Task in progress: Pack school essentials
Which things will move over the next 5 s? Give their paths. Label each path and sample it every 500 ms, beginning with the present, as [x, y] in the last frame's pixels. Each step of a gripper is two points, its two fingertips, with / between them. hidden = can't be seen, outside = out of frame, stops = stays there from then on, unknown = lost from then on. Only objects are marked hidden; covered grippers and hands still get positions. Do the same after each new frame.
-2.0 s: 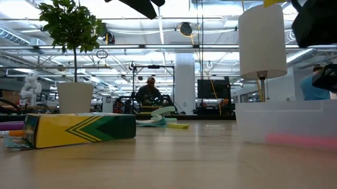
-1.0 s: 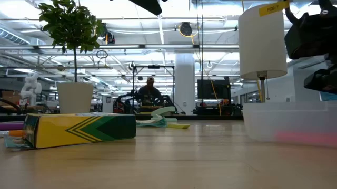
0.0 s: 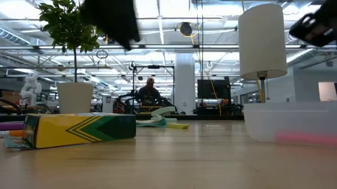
orange pencil: [47, 132] [47, 132] [47, 132] hidden hidden hidden hidden [64, 110] [97, 81] [153, 34] [174, 31]
robot's left gripper: [129, 51]/[137, 44] [52, 53]/[60, 48] [11, 106]/[19, 109] [14, 117]/[20, 121] [15, 141]/[20, 145] [17, 142]/[20, 144] [20, 142]/[21, 143] [24, 130]/[25, 130] [54, 89]/[55, 88] [120, 38]/[120, 36] [139, 34]/[139, 32]
robot's right gripper: outside outside outside outside outside outside outside outside [335, 23]/[335, 23] [292, 12]/[288, 16] outside/[256, 7]

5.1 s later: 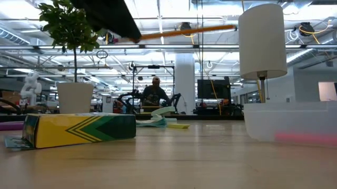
orange pencil: [176, 33] [186, 42] [196, 37] [203, 33] [204, 33] [204, 33] [206, 35] [218, 38] [249, 32] [282, 53] [299, 74]
robot's left gripper: [140, 41]/[140, 39] [147, 50]/[147, 48] [153, 36]/[154, 34] [160, 45]/[160, 44] [162, 43]/[162, 43] [162, 43]/[162, 42] [162, 43]/[162, 42] [157, 39]/[158, 32] [153, 33]/[155, 25] [148, 35]/[149, 28] [149, 37]/[151, 30]
robot's right gripper: outside/[254, 7] [268, 26]/[250, 29] [259, 7]/[241, 19] [244, 20]/[229, 31] [248, 36]/[236, 42] [248, 43]/[242, 45] [246, 44]/[244, 45] [259, 50]/[258, 50] [299, 30]/[296, 33] outside outside

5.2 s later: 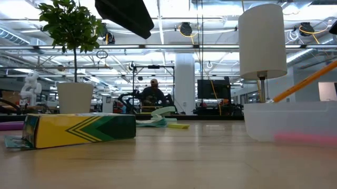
orange pencil: [305, 82] [310, 89] [316, 96] hidden hidden hidden hidden hidden hidden hidden hidden
robot's left gripper: [149, 37]/[151, 30] [150, 36]/[152, 29] [150, 36]/[152, 29] [150, 36]/[152, 29] [150, 36]/[153, 29] [147, 36]/[150, 26] [143, 50]/[146, 48] [137, 84]/[140, 87] [138, 98]/[139, 103] [140, 92]/[141, 95] [143, 97]/[143, 101]
robot's right gripper: outside outside outside outside outside outside [304, 38]/[290, 41] [236, 63]/[233, 61] [208, 78]/[206, 76] [211, 84]/[208, 83] [211, 85]/[209, 84]

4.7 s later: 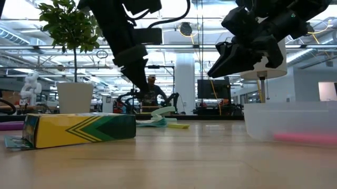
purple-handled scissors: [13, 126] [13, 126] [13, 126] [13, 126] [13, 126] [13, 126] [13, 126] [13, 126] [14, 126] [25, 122] [53, 111]
robot's left gripper: [146, 90]/[148, 94] [142, 103]/[142, 106] [139, 96]/[140, 96] [105, 89]/[107, 88] [59, 90]/[63, 86] [14, 96]/[29, 99] [40, 101]/[48, 106] [32, 115]/[39, 120] [34, 126]/[39, 130] [42, 128]/[45, 130] [76, 107]/[79, 108]
robot's right gripper: [210, 84]/[208, 83] [211, 85]/[209, 84] [211, 84]/[209, 83] [211, 83]/[208, 82] [211, 83]/[208, 82] [211, 83]/[208, 82] [213, 85]/[210, 84] [217, 87]/[213, 86] [219, 90]/[216, 89] stops

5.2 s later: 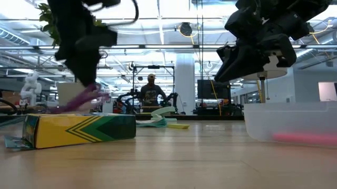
purple-handled scissors: [64, 107] hidden hidden hidden hidden hidden hidden [122, 122] [122, 122] [121, 122] [122, 98]
robot's left gripper: [94, 91]/[96, 91] [111, 68]/[114, 67] [106, 102]/[108, 102] [108, 118]/[110, 122] [108, 127]/[109, 130] [117, 123]/[118, 124] [128, 98]/[128, 98] [139, 100]/[140, 100] [140, 120]/[141, 124] [143, 126]/[142, 129] [148, 100]/[148, 101]

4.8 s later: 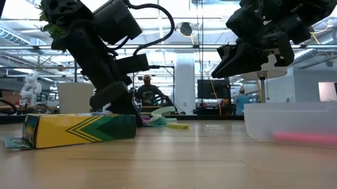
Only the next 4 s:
purple-handled scissors: [119, 122] [126, 61] [143, 22] [162, 4] [178, 6] [184, 9] [184, 11] [186, 11] [187, 14]
robot's left gripper: [143, 123]/[143, 123] [159, 47]/[159, 47] outside outside outside outside outside outside outside
robot's right gripper: [215, 85]/[211, 84] [213, 83]/[210, 83] [204, 62]/[201, 63] [205, 3]/[196, 13] [200, 10]/[188, 26] [189, 14]/[178, 31] [187, 5]/[173, 24] [183, 11]/[178, 17] [181, 12]/[180, 13]

